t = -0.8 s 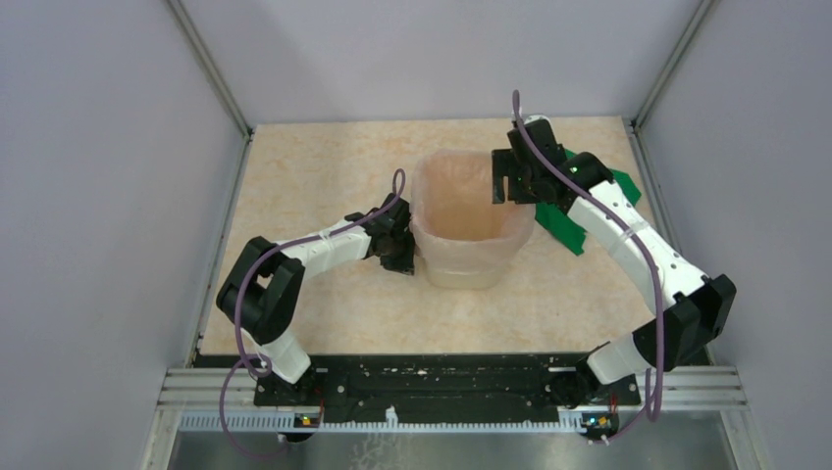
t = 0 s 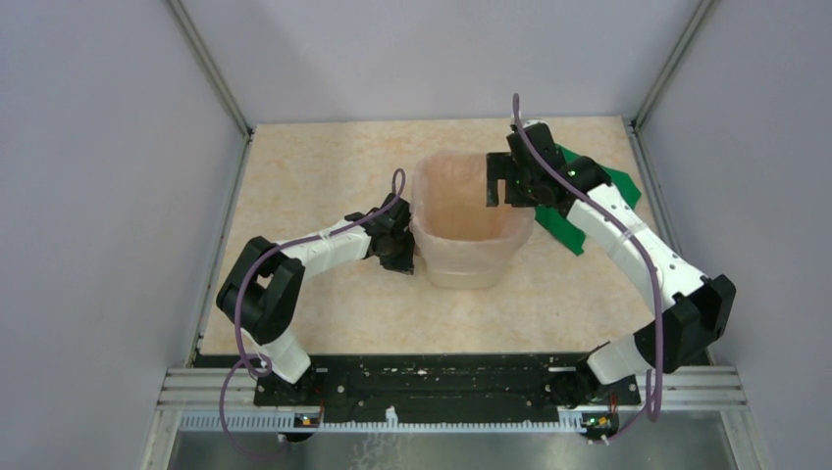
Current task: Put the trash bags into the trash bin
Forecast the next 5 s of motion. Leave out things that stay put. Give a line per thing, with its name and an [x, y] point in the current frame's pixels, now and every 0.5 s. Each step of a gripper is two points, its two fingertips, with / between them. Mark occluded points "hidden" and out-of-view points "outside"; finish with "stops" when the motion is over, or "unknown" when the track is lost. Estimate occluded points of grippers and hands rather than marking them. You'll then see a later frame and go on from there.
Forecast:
robot's left gripper: [409, 271]/[412, 271] [409, 271]/[412, 271] [407, 273]/[412, 273] [398, 267]/[412, 268] [386, 268]/[405, 270] [385, 274]/[405, 276] [385, 280]/[406, 281] [349, 254]/[378, 252] [339, 189]/[377, 190] [348, 180]/[383, 187] [346, 184]/[381, 192]
robot's right gripper: [492, 197]/[530, 196] [482, 206]/[520, 209] [480, 200]/[517, 205] [490, 199]/[530, 204] [493, 196]/[532, 200] [494, 198]/[534, 201] [495, 192]/[535, 194] [497, 189]/[538, 190] [524, 173]/[566, 176] [554, 179]/[593, 182] [556, 182]/[595, 186]

